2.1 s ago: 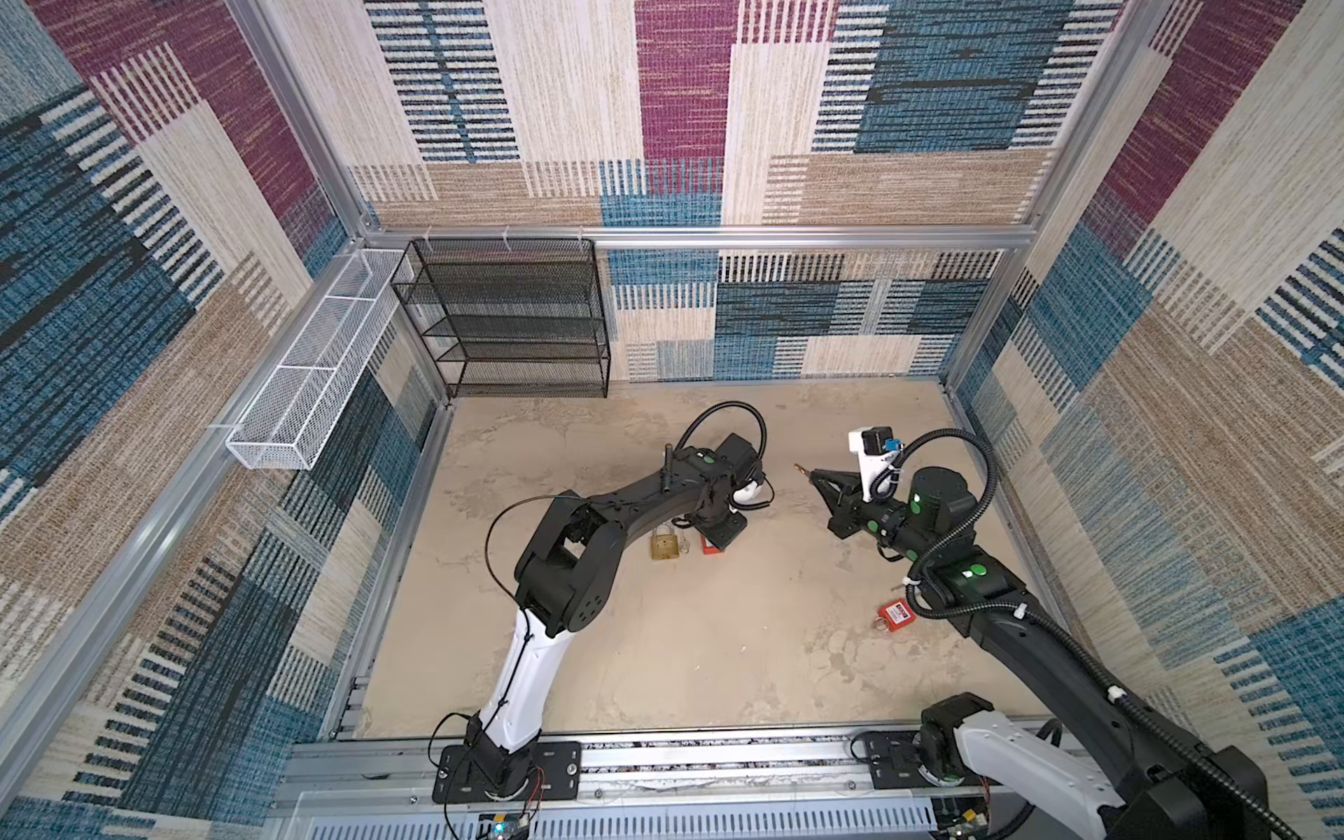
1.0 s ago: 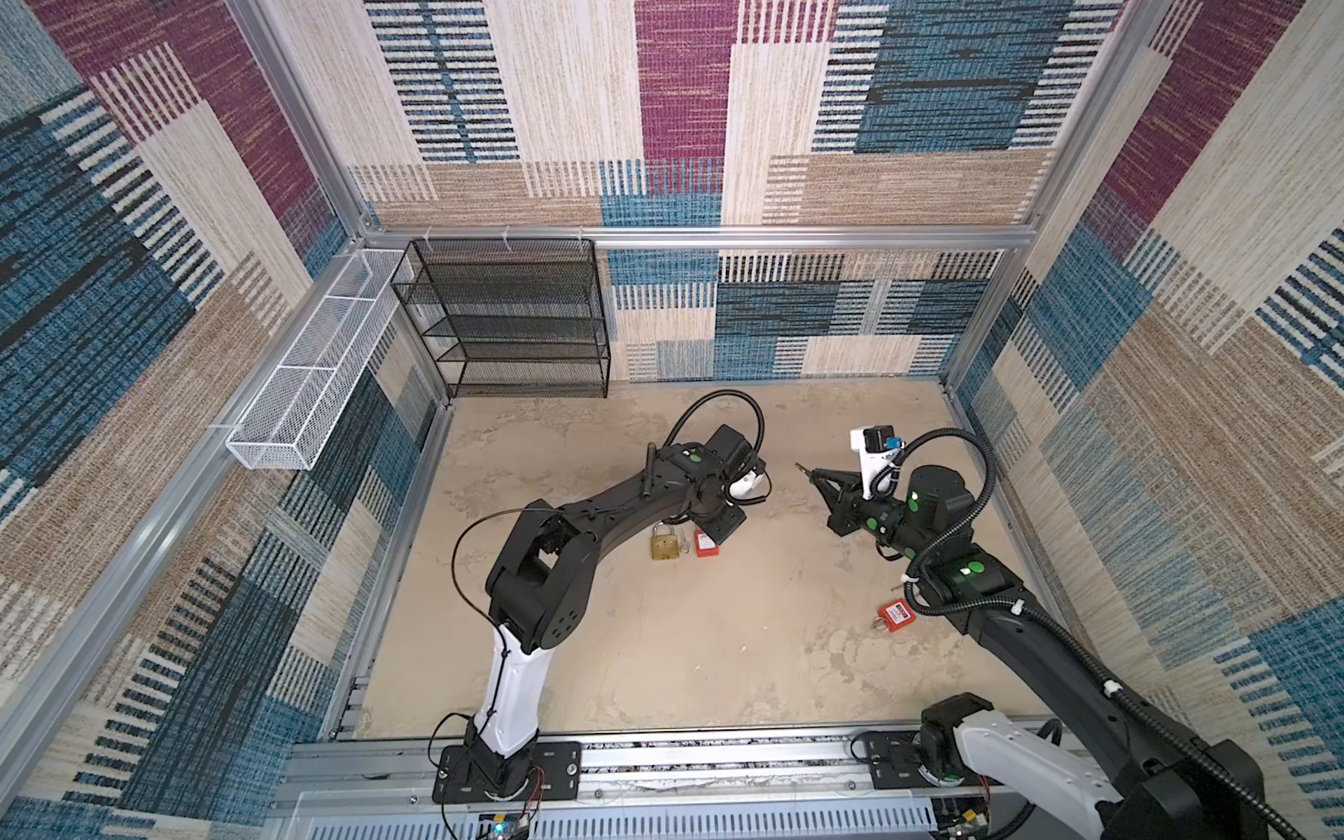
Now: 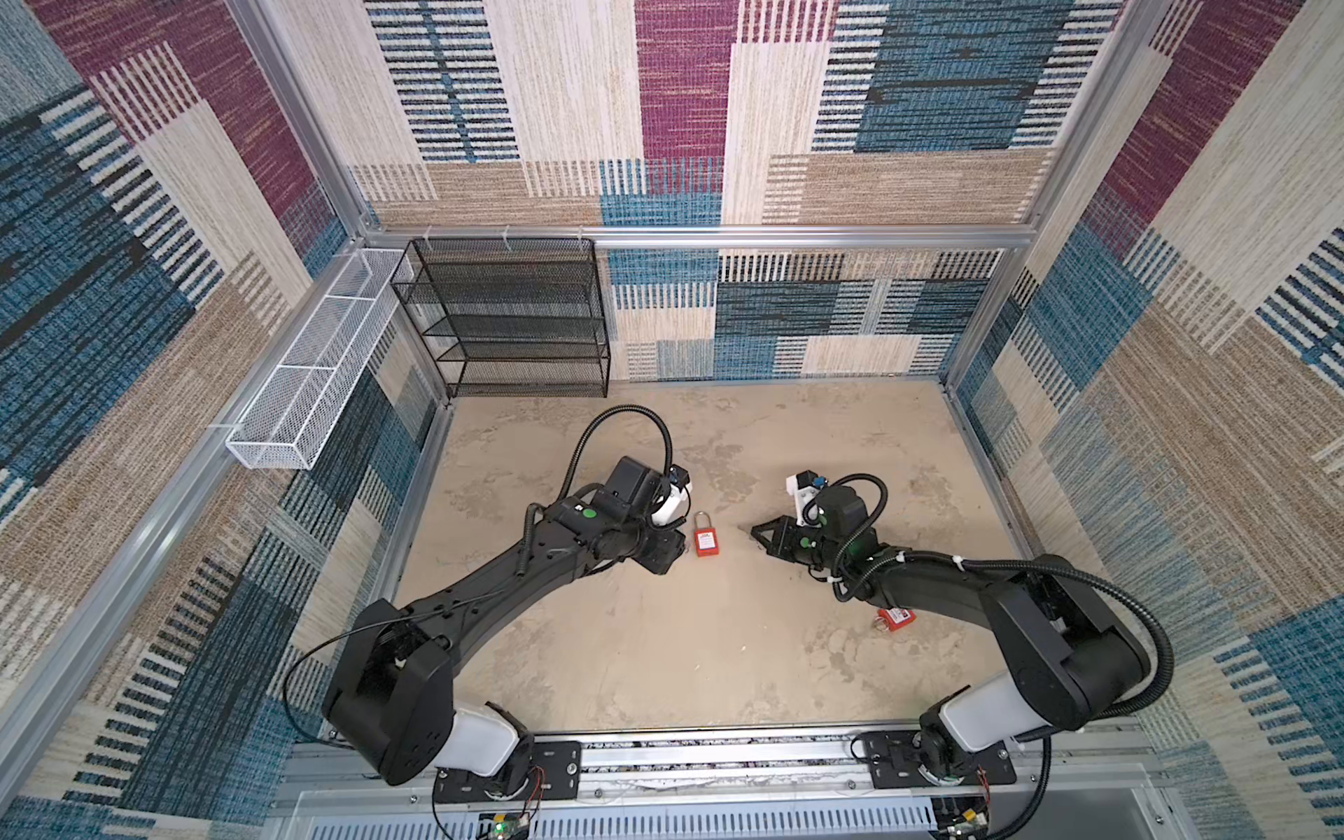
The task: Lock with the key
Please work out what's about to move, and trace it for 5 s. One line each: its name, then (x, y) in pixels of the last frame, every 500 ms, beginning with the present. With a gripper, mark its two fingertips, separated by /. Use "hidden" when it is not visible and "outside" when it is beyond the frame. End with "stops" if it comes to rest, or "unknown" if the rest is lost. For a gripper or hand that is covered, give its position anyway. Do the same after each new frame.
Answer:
robot's right gripper: (753, 531)/(755, 532) (746, 535)/(748, 537) (740, 533)/(741, 534) (738, 534)/(741, 538) (737, 528)/(748, 537) (736, 536)/(748, 546) (731, 542)/(742, 550) (764, 508)/(777, 519) (850, 512)/(874, 546) (891, 563)/(918, 604) (881, 589)/(908, 629)

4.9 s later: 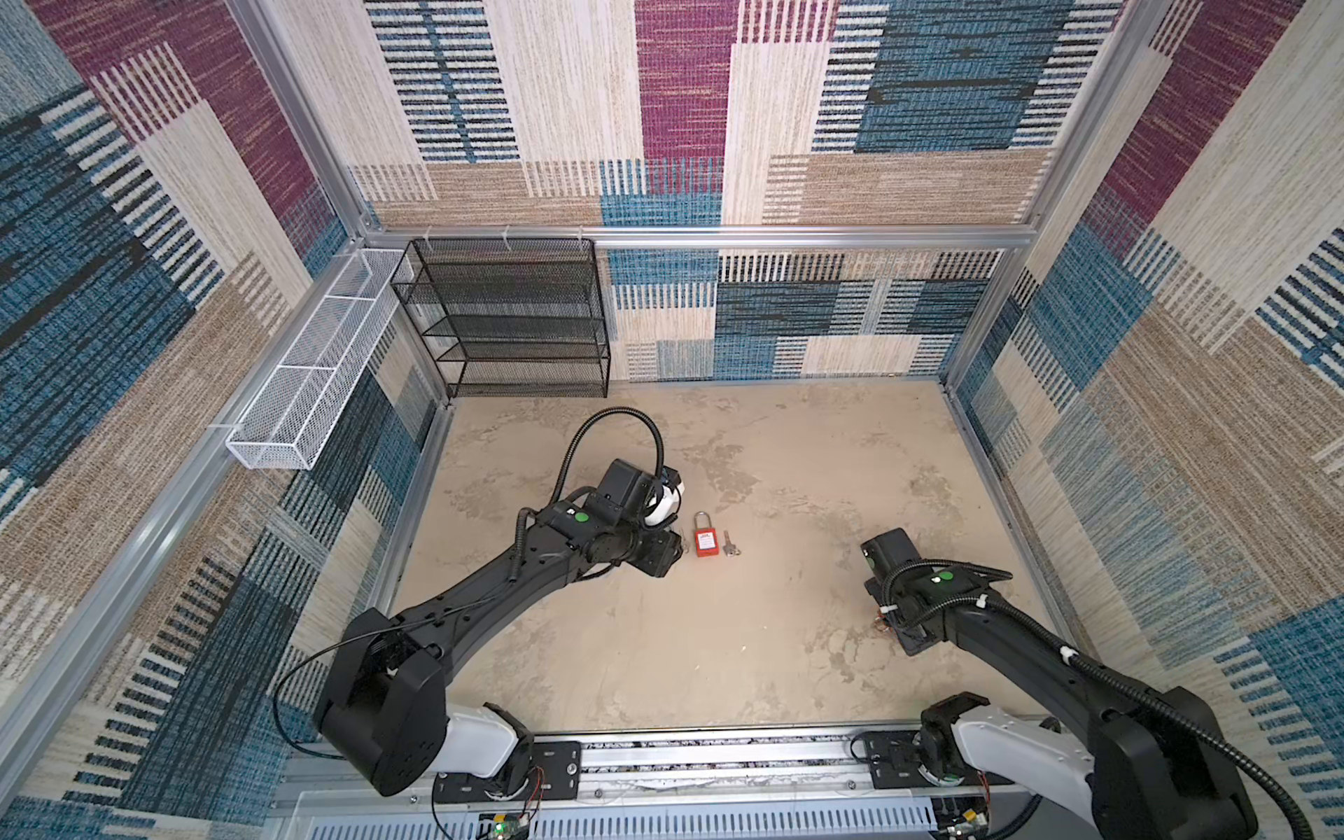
red padlock with long shackle: (899, 613) hidden hidden hidden (844, 533) (766, 479) (727, 445) (701, 420) (699, 428) (687, 428) (679, 431)
small metal key: (878, 624) (878, 624) hidden hidden hidden (771, 510) (735, 472) (712, 449) (710, 456) (699, 456) (693, 457)
robot's left gripper: (655, 541)/(680, 554) (656, 541)/(680, 554) (656, 540)/(680, 552) (662, 534)/(686, 545) (665, 523)/(689, 533) (652, 500)/(680, 508) (641, 470)/(669, 474) (663, 435)/(688, 433) (678, 431)/(697, 426) stops
robot's right gripper: (886, 590)/(913, 632) (872, 589)/(902, 628) (876, 597)/(901, 627) (871, 588)/(886, 608) (834, 537)/(848, 551) (763, 488)/(772, 497) (726, 454)/(730, 464) (702, 432)/(711, 434) (699, 442)/(710, 440) (693, 445)/(701, 442) (684, 450)/(694, 442)

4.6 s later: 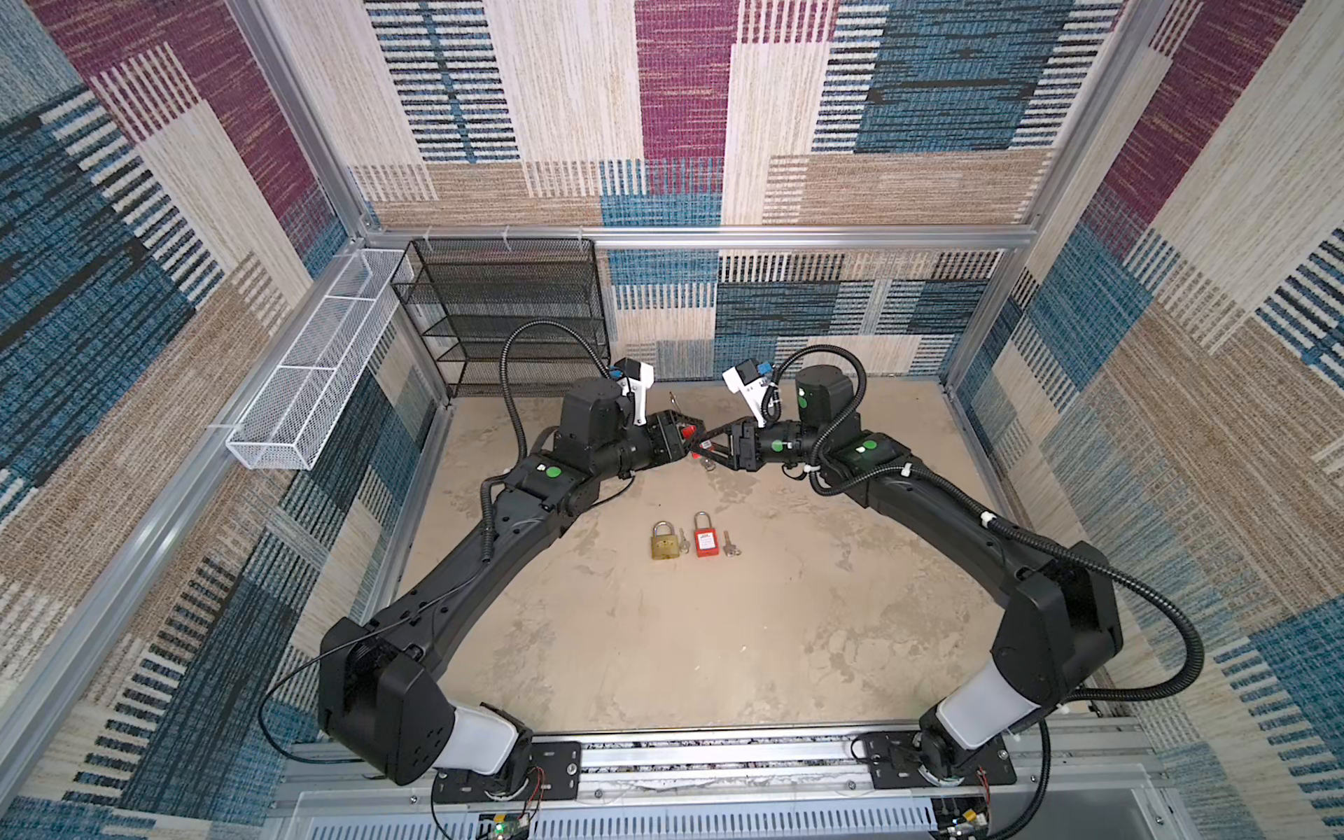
red padlock with long shackle: (685, 428) (678, 432) (671, 436) (658, 443) (619, 460) (611, 458) (611, 456) (610, 456) (609, 458) (628, 444) (666, 420)
small metal key: (697, 456) (692, 458) (687, 460) (675, 465) (639, 478) (631, 474) (630, 472) hidden hidden hidden hidden
robot's left gripper: (686, 432)/(703, 426) (687, 430)/(698, 426) (683, 428)/(690, 426) (659, 426)/(666, 422) (608, 450)/(613, 444) (608, 450)/(612, 443) (608, 446)/(612, 439) (609, 449)/(612, 442) (609, 449)/(612, 442) (608, 448)/(616, 428) (609, 423)/(620, 404)
robot's right gripper: (691, 445)/(700, 440) (685, 450)/(695, 442) (680, 454)/(702, 433) (702, 510)/(732, 457) (664, 504)/(692, 450) (626, 488)/(648, 447) (617, 485)/(632, 454) (614, 476)/(623, 456) (618, 467)/(622, 458) (628, 458)/(633, 448) (676, 433)/(683, 422)

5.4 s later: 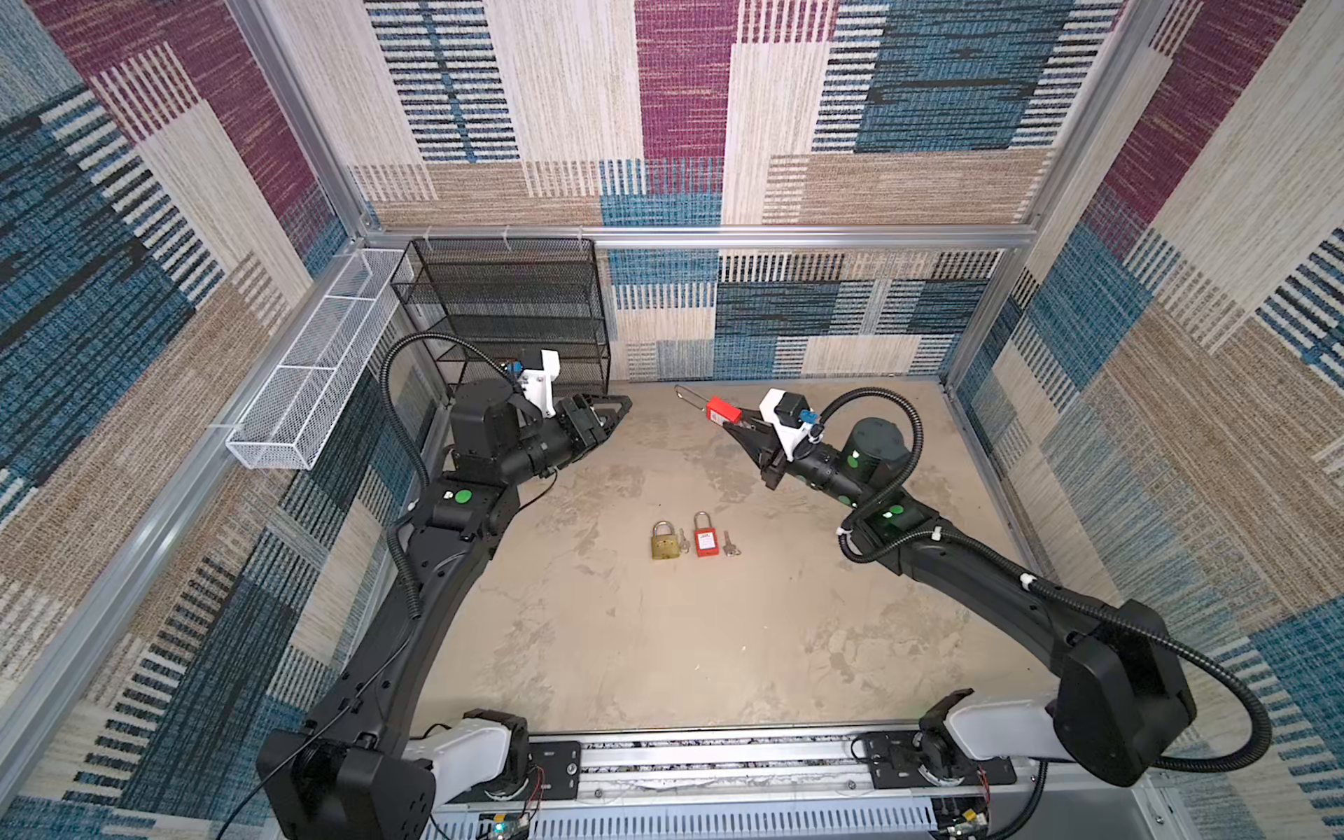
red padlock with long shackle: (714, 407) (714, 445) (719, 460) (724, 469) (723, 470) (722, 470) (720, 470) (718, 466) (714, 472) stops
small metal key: (746, 424) (749, 452) (757, 463) (762, 470) (761, 470) (760, 470) (758, 470) (756, 465) (752, 470) stops
robot's left gripper: (616, 413)/(629, 402) (643, 421)/(651, 430) (652, 449)/(657, 466) (666, 464)/(670, 477) (670, 467)/(672, 477) (671, 474)/(672, 475) (674, 476)/(674, 476) (674, 471)/(674, 471) (677, 476)/(677, 476) (675, 467)/(679, 482) (683, 462)/(691, 491)
robot's right gripper: (724, 424)/(731, 413) (731, 456)/(734, 444) (738, 469)/(739, 456) (745, 476)/(744, 463) (744, 481)/(743, 468) (741, 481)/(740, 469) (739, 479)/(737, 467) stops

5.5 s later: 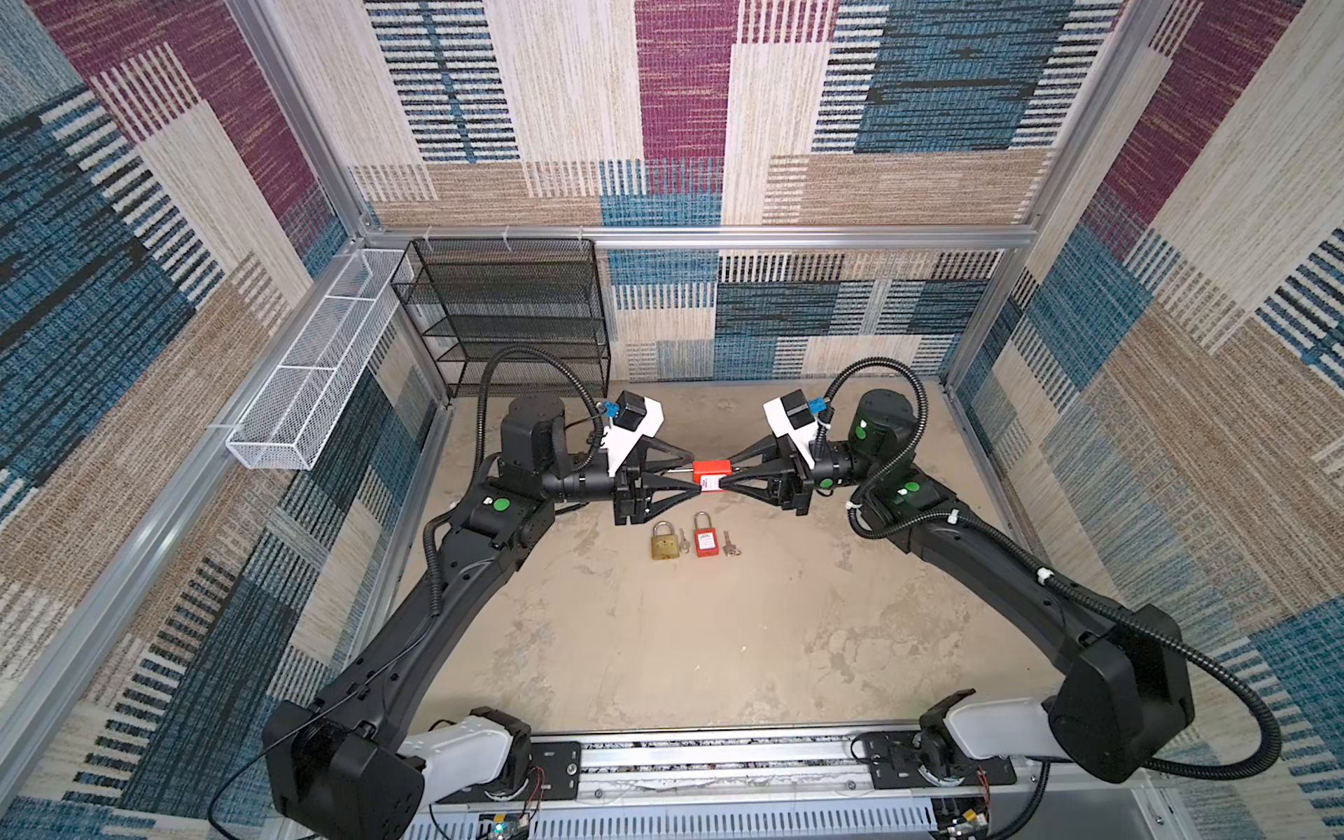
small metal key: (737, 472) (730, 471) (728, 472) (727, 471) (727, 468) (722, 466) (723, 465) (725, 471) (729, 472) (752, 467) (785, 455)
robot's left gripper: (692, 459)/(699, 488) (697, 465)/(701, 482) (698, 472)/(700, 480) (697, 471)/(700, 480) (696, 470)/(699, 479) (695, 467)/(698, 476) (694, 467)/(697, 475) (695, 470)/(697, 478) (690, 470)/(693, 478) (689, 472)/(691, 480) (702, 499)/(705, 506)
robot's right gripper: (721, 481)/(718, 470) (712, 478)/(710, 466) (709, 483)/(705, 461) (721, 478)/(719, 439) (721, 474)/(721, 437) (720, 471)/(719, 451) (720, 466)/(720, 465) (726, 472)/(726, 469) (740, 471)/(740, 468) (761, 468)/(761, 465) (791, 460)/(793, 458)

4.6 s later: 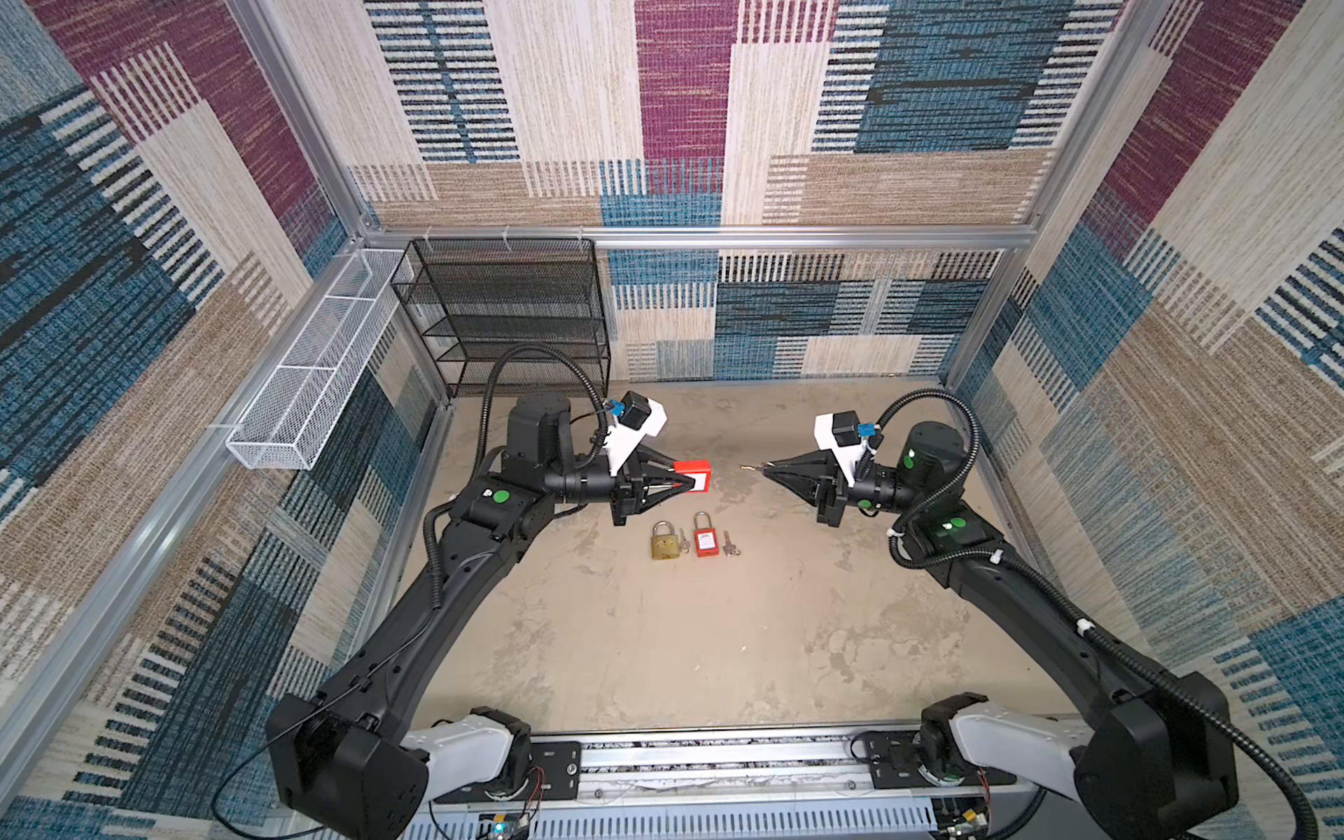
red padlock with long shackle: (682, 477) (706, 502) (735, 519) (750, 534) stops
small metal key: (756, 466) (792, 452) (823, 445) (854, 446) (861, 456) stops
robot's left gripper: (690, 474)/(693, 481) (707, 504)/(710, 511) (739, 522)/(742, 529) (753, 536)/(755, 543) (750, 536)/(751, 544) (755, 540)/(756, 547) (754, 541)/(756, 548) (753, 534)/(756, 550) (753, 524)/(756, 545) (753, 516)/(757, 538) (752, 516)/(755, 529)
robot's right gripper: (766, 470)/(767, 467) (798, 455)/(799, 453) (829, 449)/(831, 447) (863, 458)/(866, 457) (866, 466)/(869, 465) stops

